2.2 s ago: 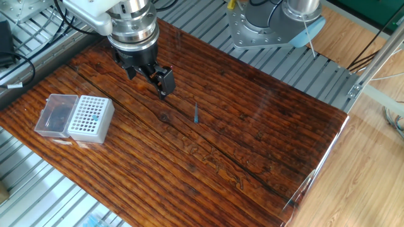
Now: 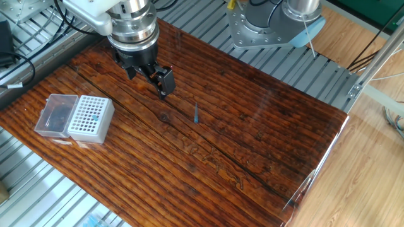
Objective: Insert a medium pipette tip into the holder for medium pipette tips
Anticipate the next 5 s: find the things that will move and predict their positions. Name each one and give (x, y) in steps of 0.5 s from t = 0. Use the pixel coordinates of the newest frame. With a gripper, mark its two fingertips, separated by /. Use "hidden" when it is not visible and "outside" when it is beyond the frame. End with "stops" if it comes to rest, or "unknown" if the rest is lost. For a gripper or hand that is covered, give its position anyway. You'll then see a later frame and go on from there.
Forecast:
gripper: (163, 95)/(135, 76) (163, 95)/(135, 76) (163, 95)/(135, 76) (150, 83)/(150, 83) (155, 77)/(154, 76) (168, 85)/(168, 85) (172, 84)/(171, 84) (170, 97)/(170, 97) (171, 101)/(171, 101) (190, 104)/(189, 104) (196, 104)/(196, 104)

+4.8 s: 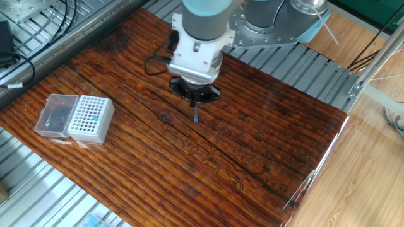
gripper: (194, 103)/(194, 103) (197, 104)/(196, 104) (195, 106)/(194, 106) (202, 103)/(202, 103) (200, 100)/(194, 98) (198, 109)/(186, 106) (199, 115)/(188, 113) (202, 117)/(190, 113) (201, 113)/(190, 110) (203, 113)/(191, 110) (203, 123)/(191, 120)

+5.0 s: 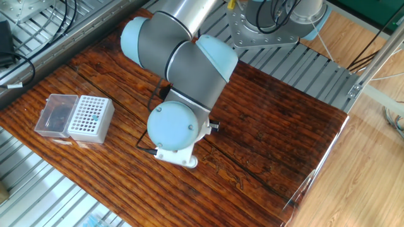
gripper: (204, 122)/(192, 120) (204, 122)/(193, 119) (205, 122)/(193, 120) (204, 121)/(193, 119) (204, 120)/(194, 119) (203, 120)/(194, 118) (201, 120)/(194, 118) (199, 118)/(198, 118) (198, 114)/(197, 114) (199, 107)/(198, 106) (201, 101)/(201, 101)

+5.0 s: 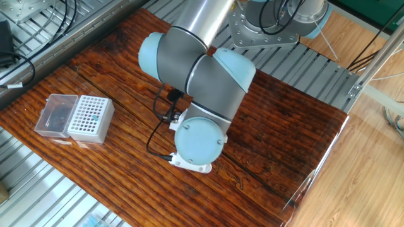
blue pipette tip: hidden hidden hidden hidden (155, 105) (142, 117) (126, 124) (88, 114) (75, 109) (70, 109) (67, 108)
gripper: (202, 101)/(201, 101) (200, 103)/(199, 103) (194, 104)/(194, 104) (169, 100)/(169, 100) (157, 101)/(157, 101) (148, 114)/(148, 114) (124, 119)/(123, 119) (90, 110)/(89, 110) (77, 104)/(76, 104) (71, 106)/(70, 106) (69, 103)/(69, 103)

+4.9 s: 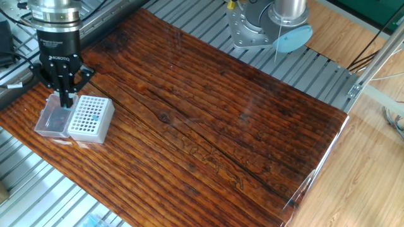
blue pipette tip: (68, 108) (66, 107) (65, 106) (63, 107) (62, 110) (62, 114) (62, 118) (64, 118) (66, 118) stops
gripper: (69, 105)/(69, 105) (70, 100)/(70, 100) (66, 99)/(66, 99) (61, 102)/(61, 101) (61, 106)/(60, 106) (59, 112)/(58, 111) (61, 115)/(59, 114) (64, 116)/(62, 115) (66, 115)/(64, 115) stops

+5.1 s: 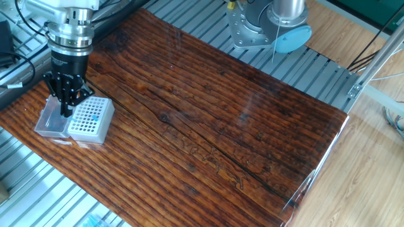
gripper: (69, 115)/(67, 115) (69, 115)/(67, 114) (68, 116)/(66, 115) (69, 117)/(67, 116) (70, 116)/(68, 115) (71, 116)/(69, 115) (72, 115)/(70, 114) (73, 116)/(71, 115) (74, 117)/(70, 115) (77, 118)/(70, 115) (80, 117)/(71, 113)

